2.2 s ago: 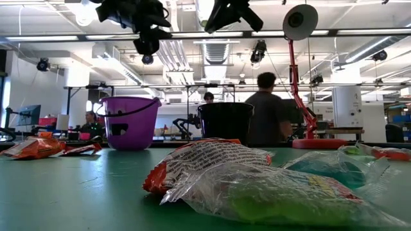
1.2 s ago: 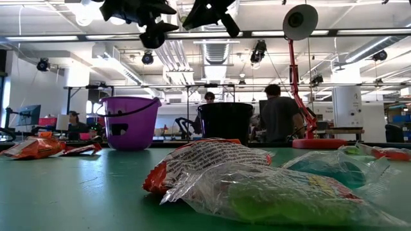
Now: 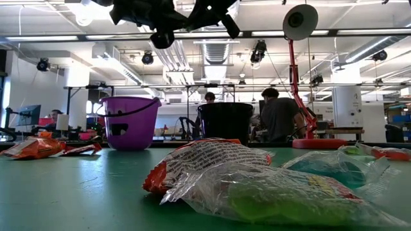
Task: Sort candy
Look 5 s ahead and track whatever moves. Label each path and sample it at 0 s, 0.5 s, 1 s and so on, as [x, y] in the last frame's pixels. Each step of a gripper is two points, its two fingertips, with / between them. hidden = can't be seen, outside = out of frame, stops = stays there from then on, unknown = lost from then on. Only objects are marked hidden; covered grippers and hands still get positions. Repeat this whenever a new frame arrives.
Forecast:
small pale green wrapped candy: [184, 21] [171, 42] [157, 63] [136, 85] hidden hidden hidden hidden hidden hidden hidden
robot's left gripper: [188, 23]/[188, 22] [186, 25]/[186, 25] [159, 59]/[159, 59] [135, 85]/[135, 84] [127, 95]/[127, 93] [117, 85]/[118, 81] [89, 83]/[93, 78] [68, 84]/[73, 77] [58, 99]/[63, 93] [35, 124]/[45, 119] [37, 145]/[47, 141]
robot's right gripper: [186, 29]/[186, 29] [182, 30]/[187, 35] [195, 22]/[202, 29] [198, 25]/[205, 31] [202, 28]/[208, 35] [202, 27]/[209, 34] [220, 39]/[227, 45] [248, 42]/[254, 46] stops

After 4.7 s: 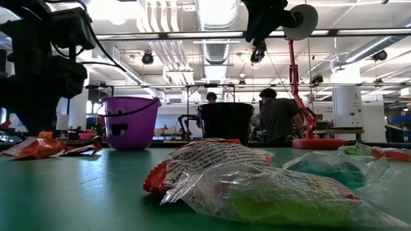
orange candy packet: [34, 148] [30, 150] [51, 127] [72, 105] [122, 61] [155, 36] [166, 28] [174, 23] [179, 22] [191, 23] [235, 33]
robot's left gripper: [35, 133]/[45, 129] [33, 150]/[43, 148] [42, 148]/[43, 147] [68, 116]/[68, 116] [139, 49]/[139, 49] [160, 35]/[160, 35] [167, 24]/[167, 24] [179, 13]/[179, 13] [180, 15]/[180, 15] [165, 14]/[167, 12] [130, 28]/[132, 27]
robot's right gripper: [248, 42]/[254, 46] [248, 42]/[253, 45] [248, 41]/[253, 45] [248, 41]/[253, 45] [221, 15]/[223, 24] [192, 13]/[200, 26] [171, 18]/[180, 31] [168, 17]/[177, 29] [175, 26]/[175, 27] [181, 25]/[182, 25] [231, 42]/[231, 42]

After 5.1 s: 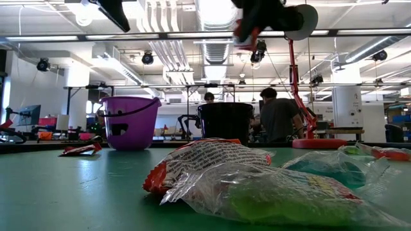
red candy in clear wrapper: [389, 153] [389, 153] [389, 153] [389, 153] [389, 153] [389, 153] [389, 153] [389, 153] [392, 154] [387, 148] [288, 104]
robot's left gripper: [127, 31]/[128, 30] [123, 32]/[124, 32] [124, 32]/[124, 32] [124, 32]/[124, 32] [123, 32]/[123, 32] [122, 33]/[122, 32] [122, 33]/[122, 33] [122, 33]/[122, 33] [122, 33]/[122, 33] [120, 35]/[121, 36] [123, 59]/[124, 58]
robot's right gripper: [246, 42]/[246, 42] [352, 9]/[352, 9] outside outside outside [352, 69]/[367, 66] [366, 114]/[377, 112] [367, 131]/[381, 131] [400, 156]/outside [400, 151]/[400, 151] [292, 105]/[292, 105]

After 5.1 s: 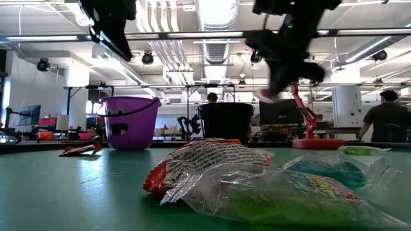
red candy in clear wrapper: [268, 95] [216, 63] [204, 55] [204, 54] [204, 55] [204, 55] [203, 55] [200, 52] stops
robot's left gripper: [130, 60]/[131, 57] [175, 46]/[176, 41] [176, 55]/[178, 50] [183, 45]/[186, 39] [197, 57]/[201, 48] [198, 54]/[199, 52] [199, 53]/[199, 53] [194, 47]/[194, 47] stops
robot's right gripper: [271, 98]/[272, 98] [213, 68]/[213, 68] [205, 60]/[205, 60] [201, 55]/[202, 56] [203, 57]/[203, 57] [205, 59]/[205, 59] [203, 58]/[204, 58] [200, 54]/[200, 54] stops

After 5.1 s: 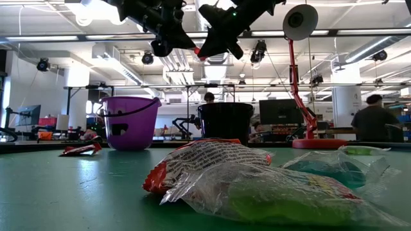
red candy in clear wrapper: [200, 53] [200, 53] [200, 53] [200, 54] [199, 53] [199, 53] [198, 54] [197, 54] [194, 55] [193, 56] [193, 68]

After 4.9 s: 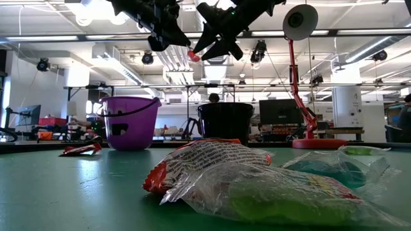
red candy in clear wrapper: [193, 56] [190, 115] [167, 147] stops
robot's left gripper: [189, 43]/[189, 43] [189, 43]/[189, 43] [187, 43]/[187, 43] [169, 34]/[169, 34] [164, 32]/[164, 32] [162, 31]/[162, 31] [161, 29]/[161, 29] [160, 28]/[160, 28] [159, 26]/[159, 26] [154, 17]/[154, 17] [153, 16]/[153, 16]
robot's right gripper: [195, 53]/[201, 59] [195, 53]/[201, 59] [195, 54]/[202, 60] [188, 55]/[194, 61] [165, 79]/[170, 87] [161, 104]/[167, 110] [154, 78]/[159, 84] [146, 86]/[151, 94] [131, 103]/[136, 111] [136, 123]/[142, 128] [149, 137]/[153, 140]

